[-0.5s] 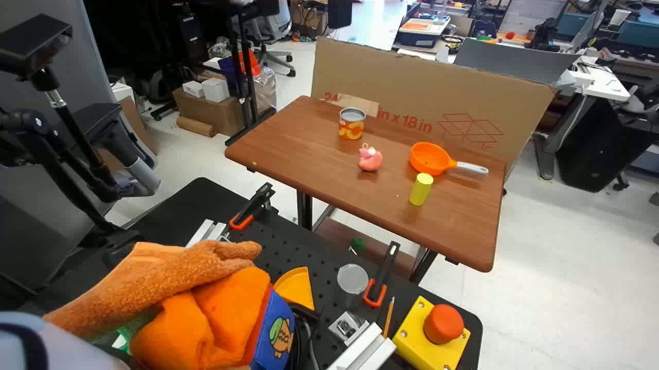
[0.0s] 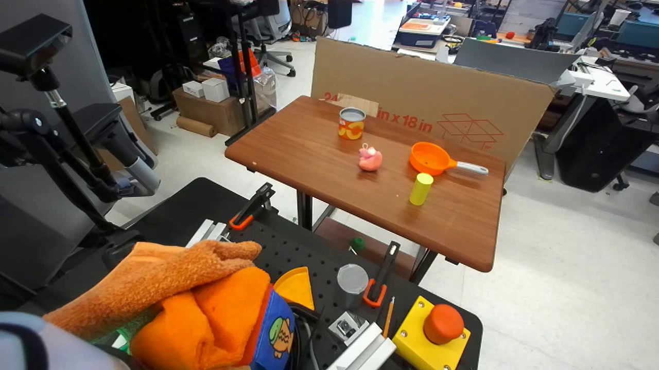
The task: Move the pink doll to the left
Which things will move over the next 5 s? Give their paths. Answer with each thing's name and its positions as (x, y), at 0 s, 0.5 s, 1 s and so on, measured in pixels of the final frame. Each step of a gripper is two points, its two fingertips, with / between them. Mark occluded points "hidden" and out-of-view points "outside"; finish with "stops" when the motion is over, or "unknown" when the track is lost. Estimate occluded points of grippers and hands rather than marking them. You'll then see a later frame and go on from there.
pink plush doll: (370, 158) (370, 158) (370, 158) (370, 158) (370, 158) (370, 158) (369, 158) (369, 157) (369, 156) (335, 126) (295, 92)
black robot gripper: outside outside outside (332, 36)/(374, 49) (341, 74)/(378, 87) (349, 111)/(382, 126) (355, 137)/(381, 152) (358, 147)/(375, 158) (361, 157)/(368, 164) (327, 130)/(333, 135) (286, 97)/(292, 102)

